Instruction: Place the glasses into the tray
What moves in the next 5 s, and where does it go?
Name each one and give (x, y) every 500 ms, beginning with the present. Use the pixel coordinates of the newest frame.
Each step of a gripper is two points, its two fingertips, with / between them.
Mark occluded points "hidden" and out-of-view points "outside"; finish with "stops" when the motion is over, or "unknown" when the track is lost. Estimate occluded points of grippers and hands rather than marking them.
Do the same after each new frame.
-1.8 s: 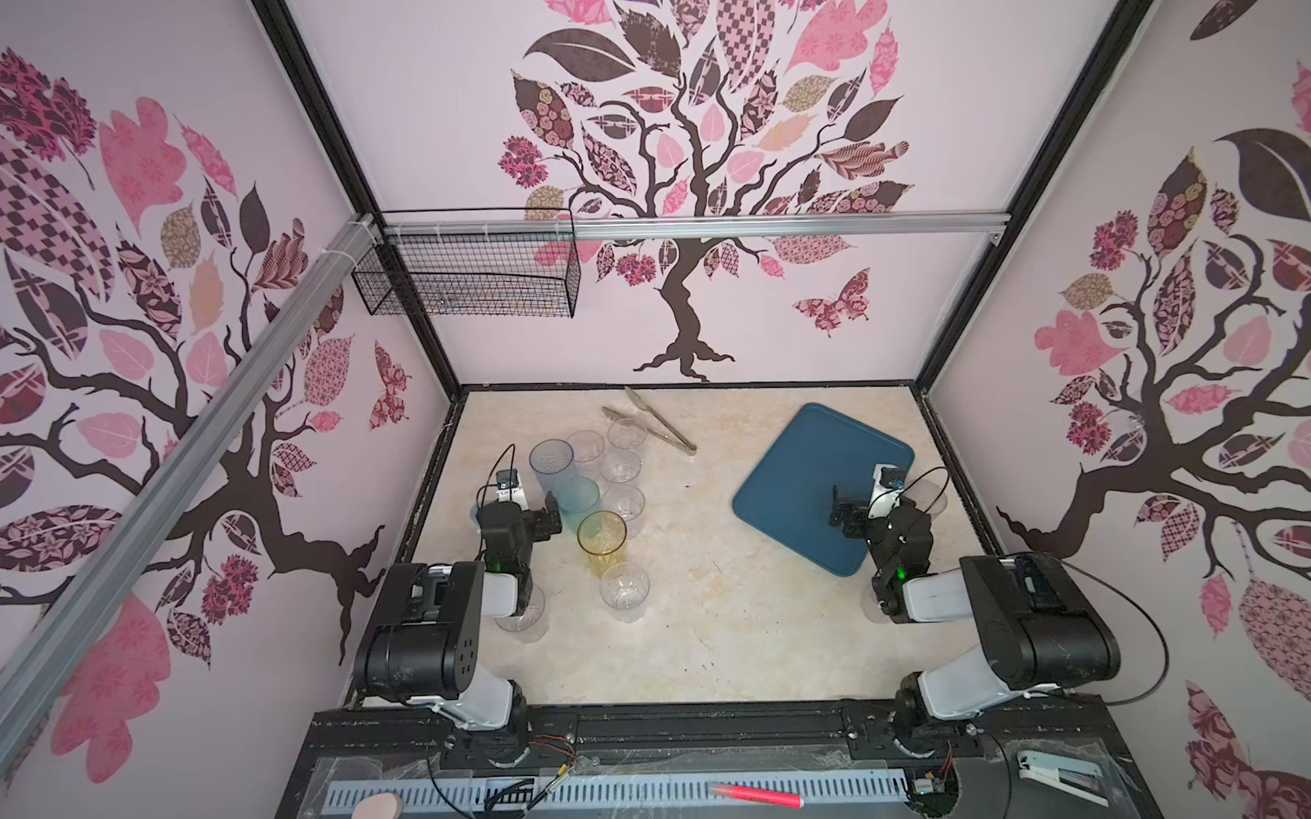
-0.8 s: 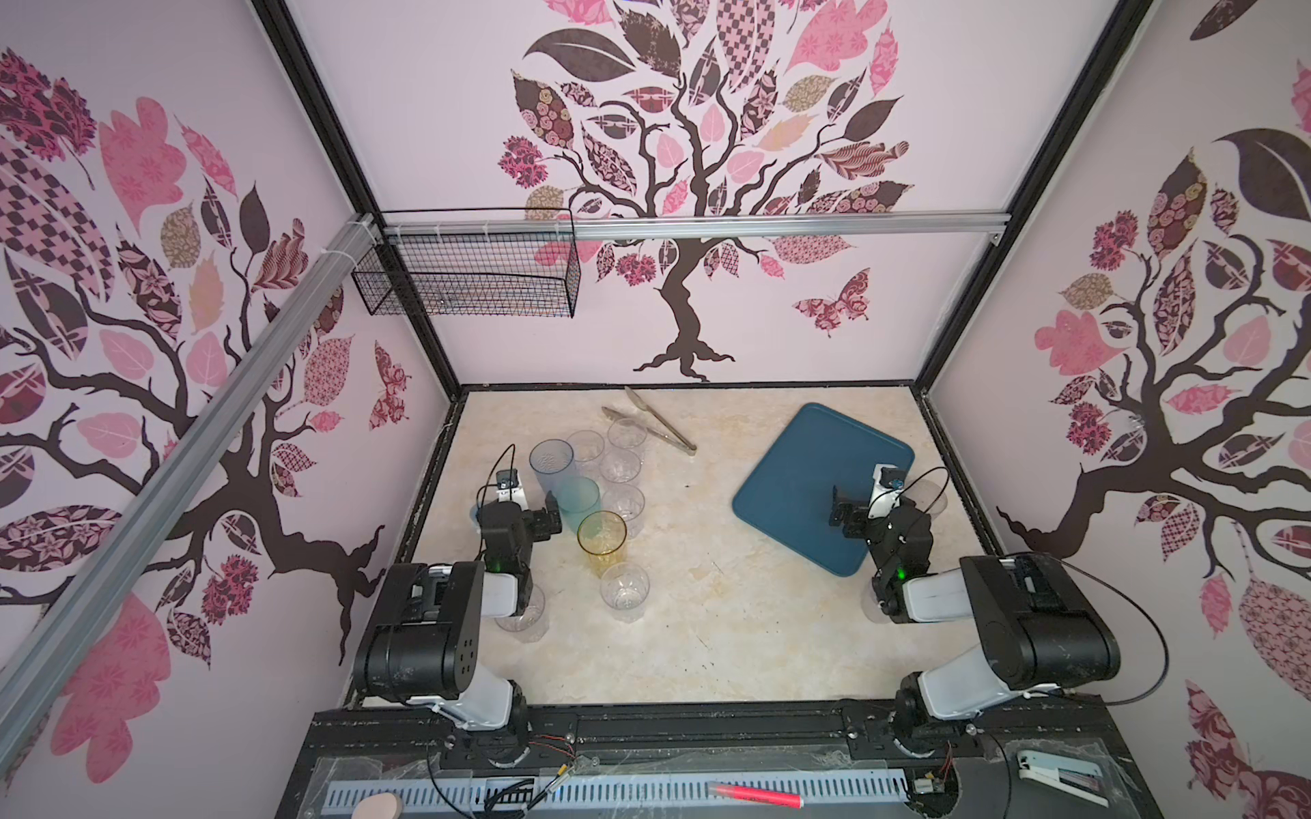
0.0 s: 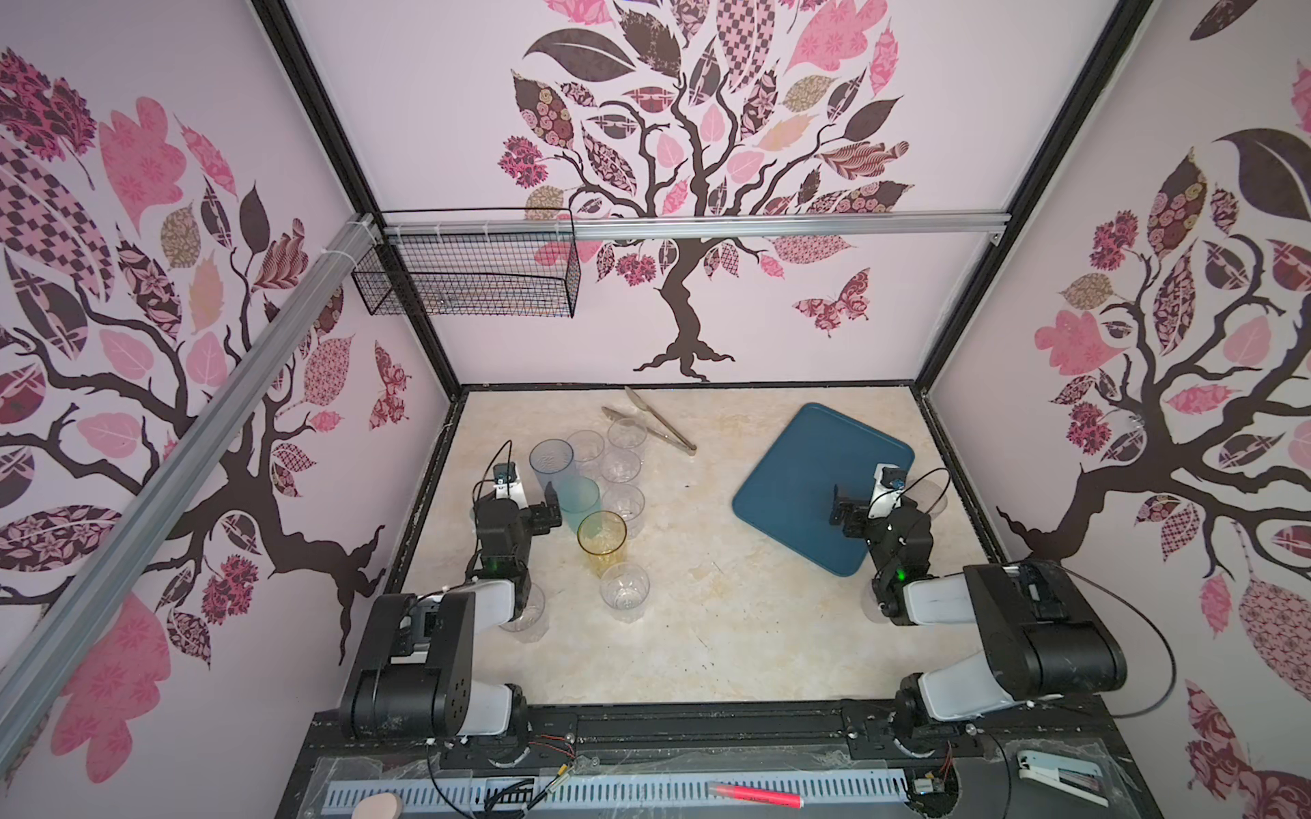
teal tray: (823, 485) (823, 485) (823, 485) (823, 485) (823, 485) (823, 485) (768, 522) (767, 522) (762, 516) (752, 502) (747, 494)
robot's left gripper: (500, 490)/(550, 484) (494, 486)/(546, 478) (467, 500)/(520, 478) (448, 481)/(495, 453) (509, 470)/(553, 456) (524, 470)/(567, 458) (532, 470)/(573, 460) (615, 489)/(657, 495) (605, 487)/(649, 492) (591, 486)/(636, 489) (609, 493)/(652, 499)
robot's right gripper: (836, 486)/(884, 489) (831, 478)/(882, 482) (845, 435)/(881, 459) (803, 451)/(837, 469) (766, 525)/(805, 534) (755, 535)/(793, 543) (667, 550)/(702, 559) (749, 520)/(791, 528) (764, 595)/(807, 606) (698, 561)/(733, 577) (751, 495)/(793, 504)

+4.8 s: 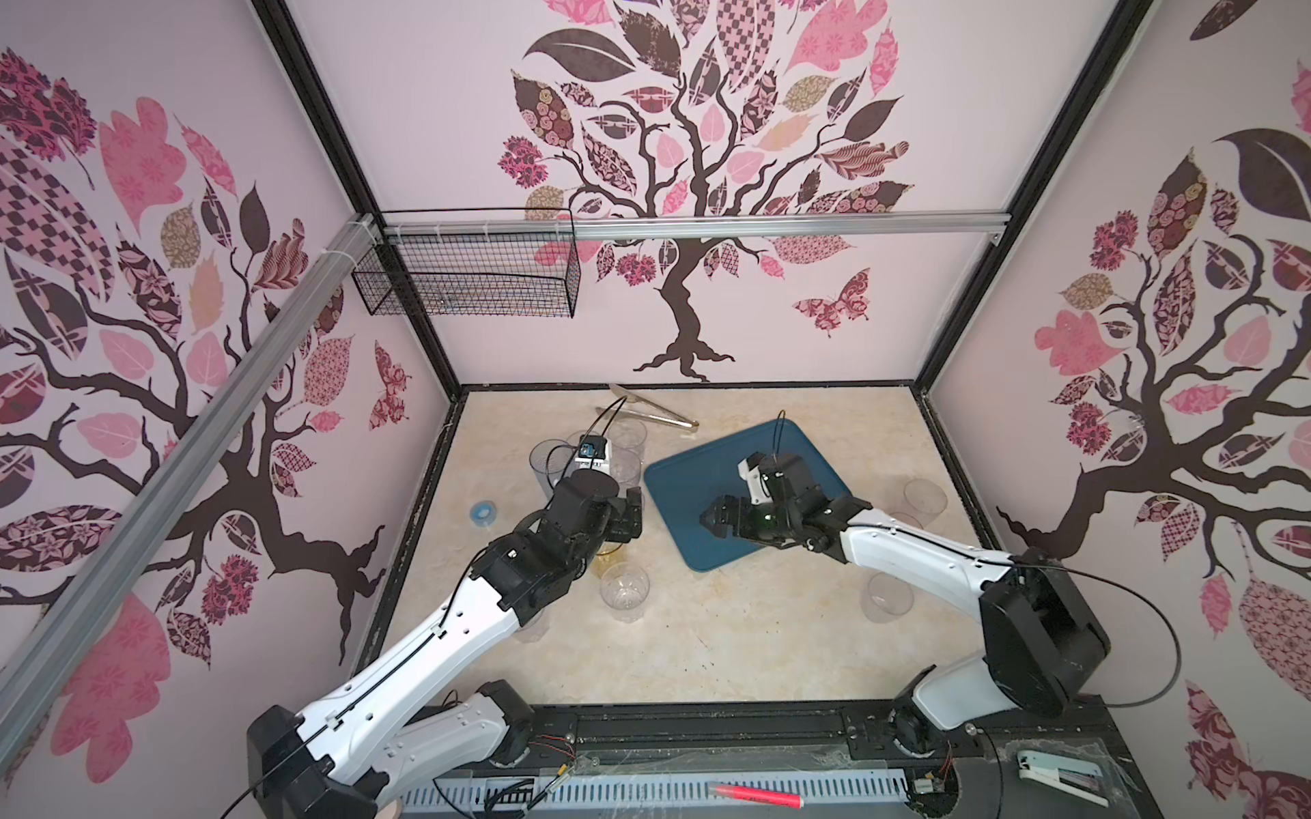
teal tray: (746, 493) (749, 496) (754, 503) (762, 524) stops
robot's left gripper: (596, 488)/(640, 492) (615, 501)/(657, 509) (610, 493)/(653, 500) (605, 492)/(649, 498) (589, 490)/(633, 494) (557, 486)/(601, 486) (524, 481)/(562, 474) (519, 482)/(557, 474) (503, 488)/(542, 480) stops
robot's right gripper: (702, 519)/(740, 527) (751, 500)/(794, 505) (764, 535)/(808, 542) (758, 562)/(801, 572) (723, 563)/(762, 574) (703, 577)/(742, 585) (645, 569)/(682, 578) (669, 545)/(711, 542) (593, 539)/(640, 517) (572, 547)/(619, 522) (577, 556)/(622, 529)

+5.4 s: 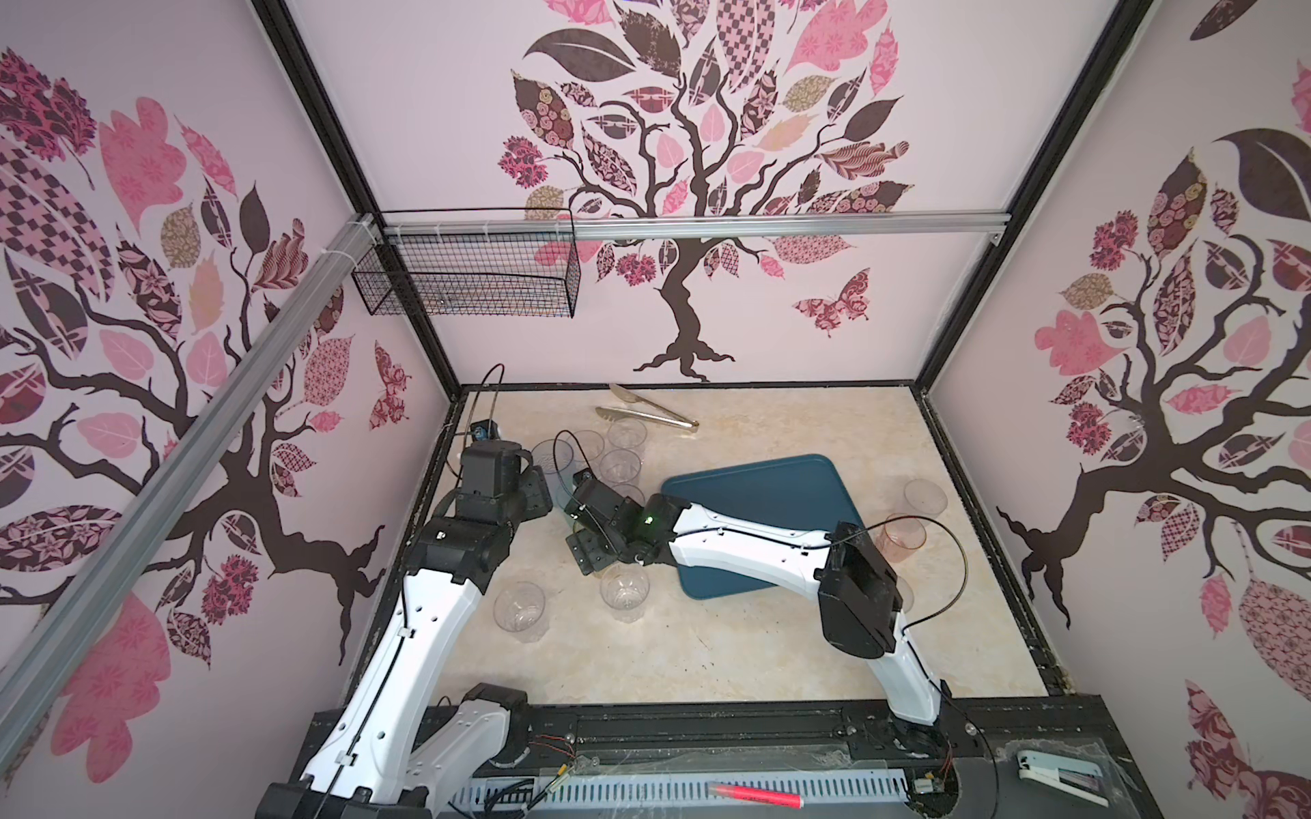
yellow glass: (602, 543) (653, 498) (705, 453) (699, 474) (683, 480) (678, 474) stops
robot's left gripper: (499, 487)/(538, 477) (475, 466)/(518, 455) (550, 471)/(589, 468) (577, 483)/(611, 480) (577, 487)/(611, 483) (576, 489)/(610, 485) (572, 489)/(606, 485) (538, 486)/(571, 479) (513, 469)/(537, 457) (517, 468)/(534, 460) (530, 466)/(538, 463)
robot's right gripper: (576, 549)/(616, 526) (577, 517)/(619, 491) (692, 431)/(736, 424) (680, 469)/(720, 459) (664, 473)/(702, 463) (658, 466)/(698, 455) (656, 469)/(700, 457) (663, 459)/(709, 448) (722, 516)/(769, 510) (722, 524)/(768, 519) (725, 533)/(771, 527)

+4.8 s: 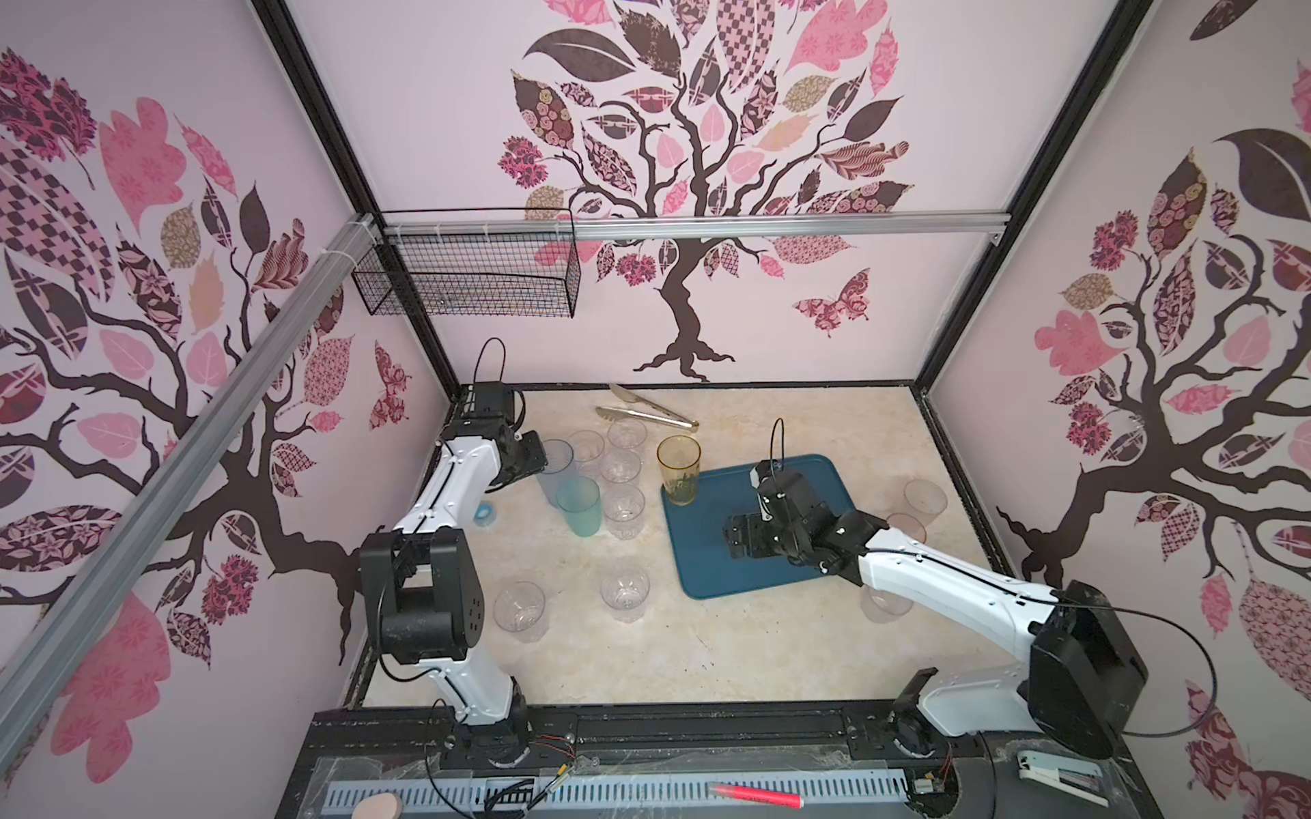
pale blue glass: (553, 471) (553, 465) (546, 452) (594, 457) (631, 466) (640, 478) (651, 496) (667, 496) (674, 486) stops
robot's left gripper: (522, 468)/(538, 462) (530, 464)/(532, 463) (515, 448)/(517, 448) (574, 454)/(576, 453) (599, 462)/(601, 462) (600, 461)/(602, 460) (622, 479)/(624, 479) (645, 476)/(647, 476) (653, 470)/(655, 470) stops
robot's right gripper: (724, 531)/(770, 526) (725, 533)/(771, 527) (721, 532)/(766, 527) (743, 594)/(786, 590) (721, 601)/(761, 602) (684, 588)/(722, 588) (730, 557)/(773, 557) (741, 547)/(786, 549) stops

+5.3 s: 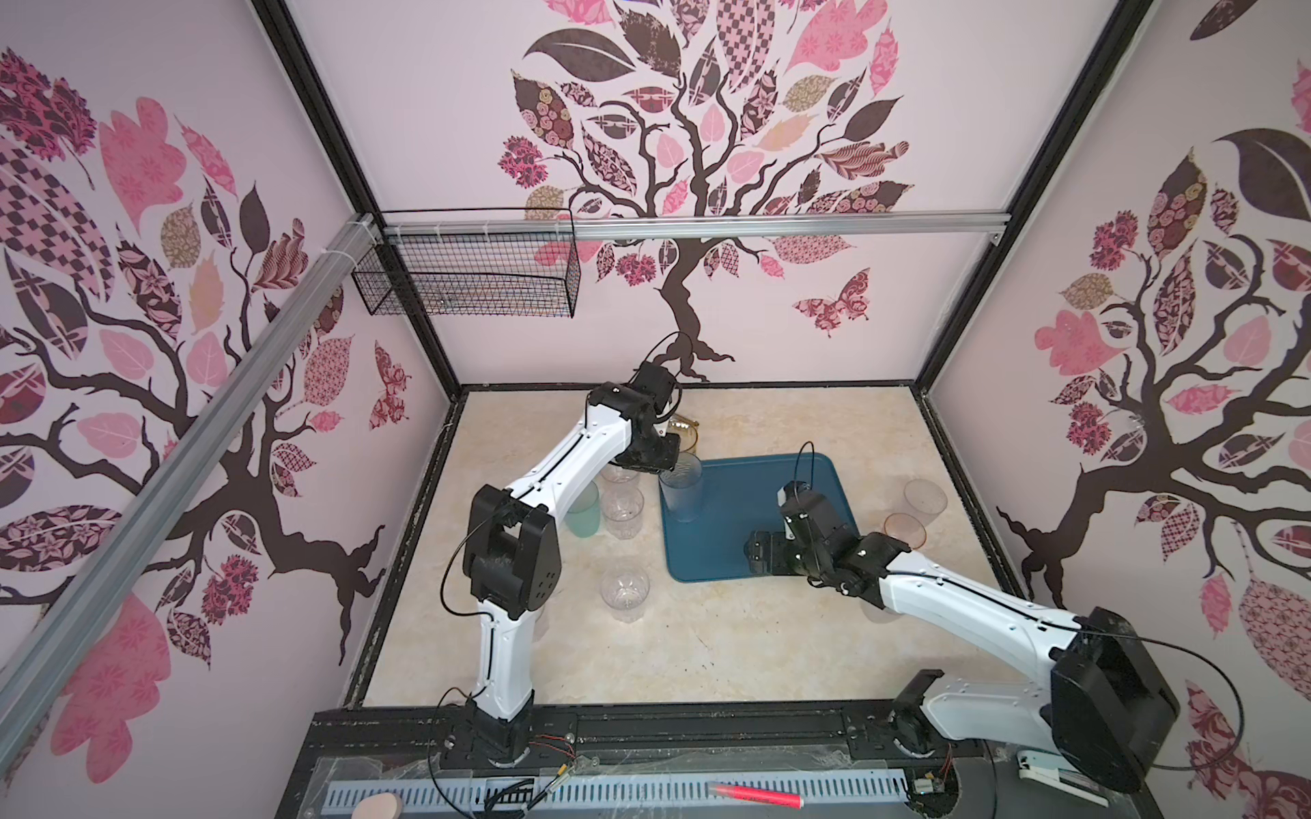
turquoise glass: (580, 506) (580, 506) (580, 506) (580, 506) (580, 506) (580, 506) (581, 506) (583, 493) (609, 491) (676, 532) (674, 541)
robot's left gripper: (658, 467)/(660, 467) (656, 467)/(657, 467) (654, 469)/(659, 470) (647, 459)/(660, 462) (549, 465)/(564, 463) (543, 490)/(556, 487) (560, 504)/(566, 503) (554, 507)/(556, 507) (603, 477)/(605, 477) (653, 523)/(655, 523) (653, 531)/(656, 532)

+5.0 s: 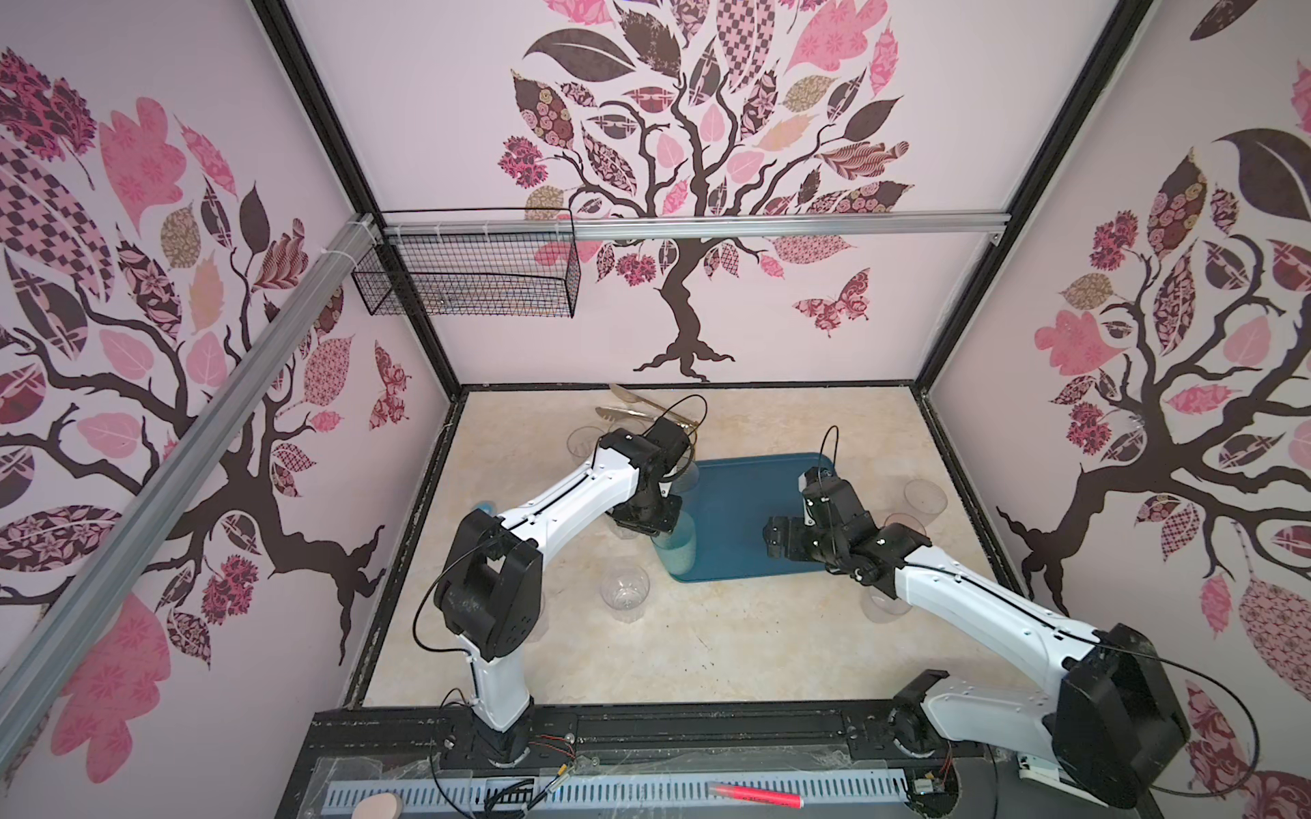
robot's left gripper: (653, 531)/(656, 532) (659, 528)/(661, 529) (660, 521)/(662, 522) (653, 514)/(664, 518) (644, 489)/(658, 494) (576, 463)/(600, 467) (539, 460)/(580, 460) (541, 480)/(578, 472) stops
robot's right gripper: (764, 533)/(812, 535) (763, 533)/(810, 536) (764, 539)/(811, 541) (763, 540)/(810, 543) (761, 536)/(807, 539) (746, 541)/(789, 545) (686, 581)/(730, 570) (657, 583)/(684, 575) (635, 581)/(656, 574) (636, 582)/(651, 576) (638, 585)/(645, 582)

